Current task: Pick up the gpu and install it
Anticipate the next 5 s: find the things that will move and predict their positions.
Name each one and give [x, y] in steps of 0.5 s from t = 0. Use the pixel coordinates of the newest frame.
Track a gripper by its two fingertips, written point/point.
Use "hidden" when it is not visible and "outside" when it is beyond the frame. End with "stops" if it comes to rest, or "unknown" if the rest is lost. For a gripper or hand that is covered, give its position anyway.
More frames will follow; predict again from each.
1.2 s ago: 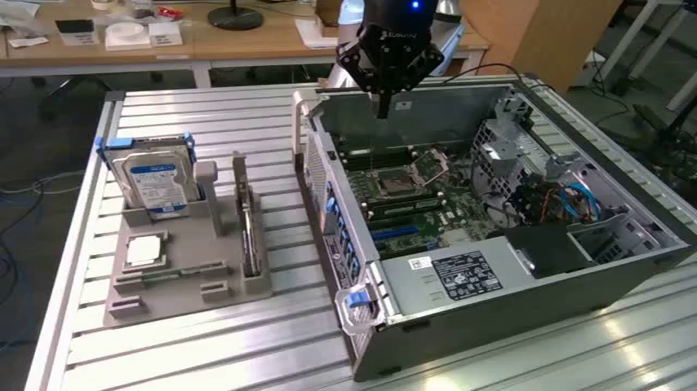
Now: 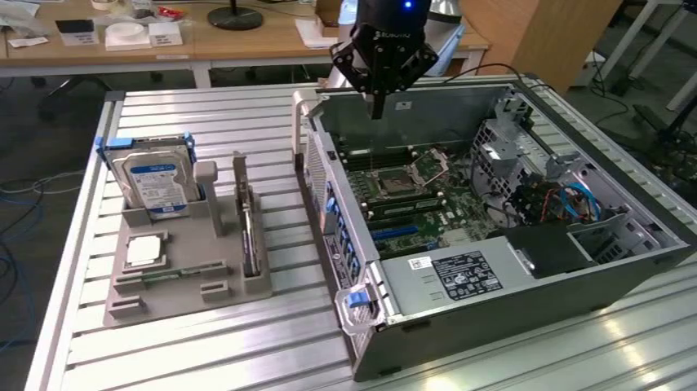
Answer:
gripper: [373, 115]/[373, 115] [368, 115]/[368, 115] [363, 115]/[363, 115] [358, 116]/[357, 116] [352, 116]/[352, 116] [347, 117]/[347, 117] [342, 117]/[341, 117] [336, 118]/[336, 118] [332, 118]/[331, 118] [327, 118]/[326, 118] [322, 119]/[322, 119]

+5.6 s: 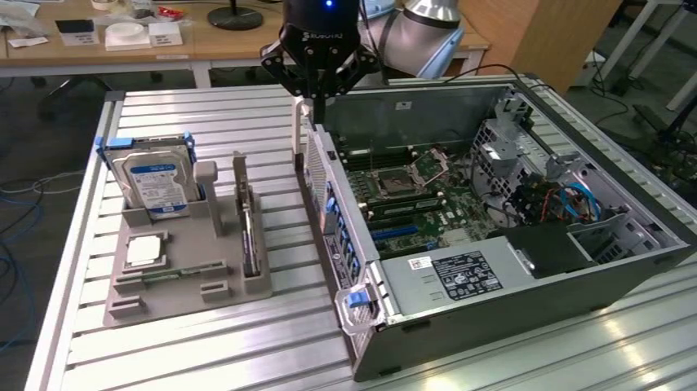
gripper: [317, 119]/[316, 119] [312, 120]/[311, 120] [307, 120]/[307, 120] [302, 121]/[302, 121] [297, 121]/[296, 121] [292, 122]/[291, 122] [286, 122]/[285, 122] [280, 123]/[279, 123] [274, 123]/[273, 123] [267, 124]/[267, 124] [261, 124]/[260, 124]

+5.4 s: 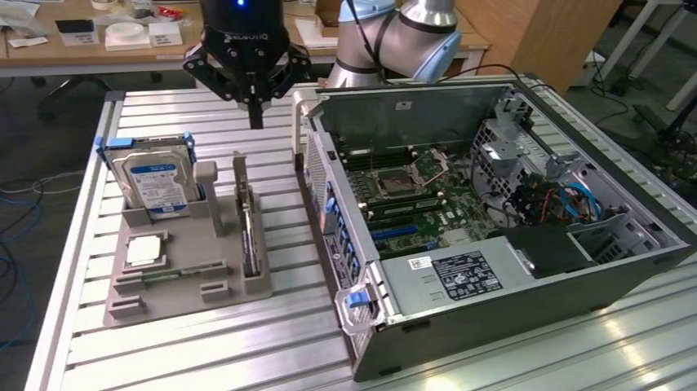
gripper: [256, 125]/[255, 125] [249, 125]/[248, 125] [241, 126]/[240, 126] [232, 127]/[231, 127] [225, 127]/[224, 127] [225, 127]/[224, 127] [225, 127]/[224, 127] [226, 127]/[223, 127] [236, 127]/[213, 128] [243, 125]/[205, 127] [245, 124]/[202, 128]

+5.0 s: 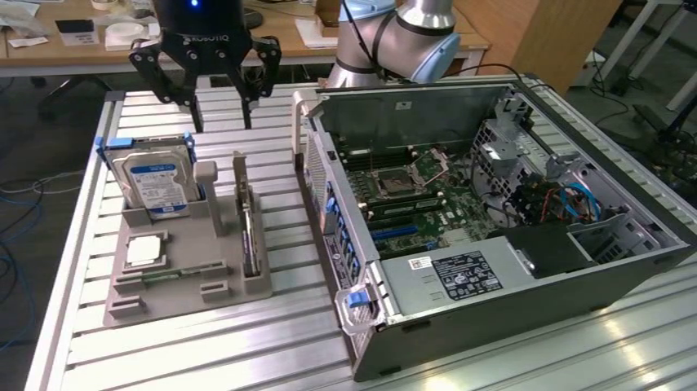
gripper: [245, 124]/[202, 128] [246, 132]/[202, 137] [248, 146]/[203, 151] [249, 155]/[205, 160] [250, 163]/[206, 168] [251, 169]/[208, 174] [251, 174]/[209, 180] [252, 181]/[210, 187] [254, 185]/[212, 190] [254, 188]/[213, 194] [256, 193]/[215, 199]

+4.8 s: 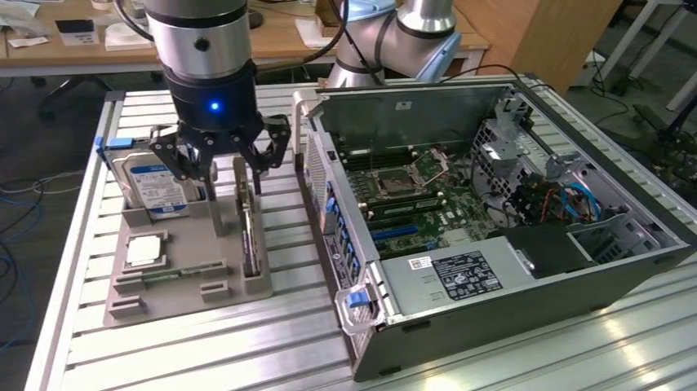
gripper: [255, 191]/[214, 197] [257, 196]/[216, 202] [257, 201]/[218, 206] [257, 202]/[218, 207] [259, 203]/[220, 208] [260, 206]/[221, 212] [261, 208]/[222, 214] [261, 209]/[222, 216] [261, 211]/[223, 217] stops

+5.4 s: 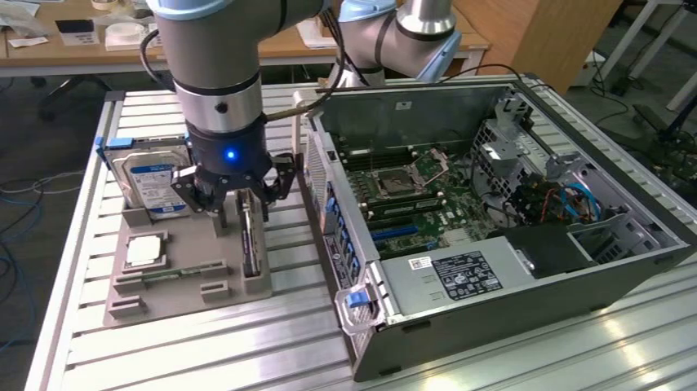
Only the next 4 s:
gripper: [263, 219]/[226, 225] [263, 223]/[227, 229] [263, 225]/[227, 231] [263, 226]/[227, 232] [263, 230]/[227, 236] [263, 234]/[228, 239] [263, 234]/[228, 239] [264, 237]/[228, 243] [264, 240]/[229, 246]

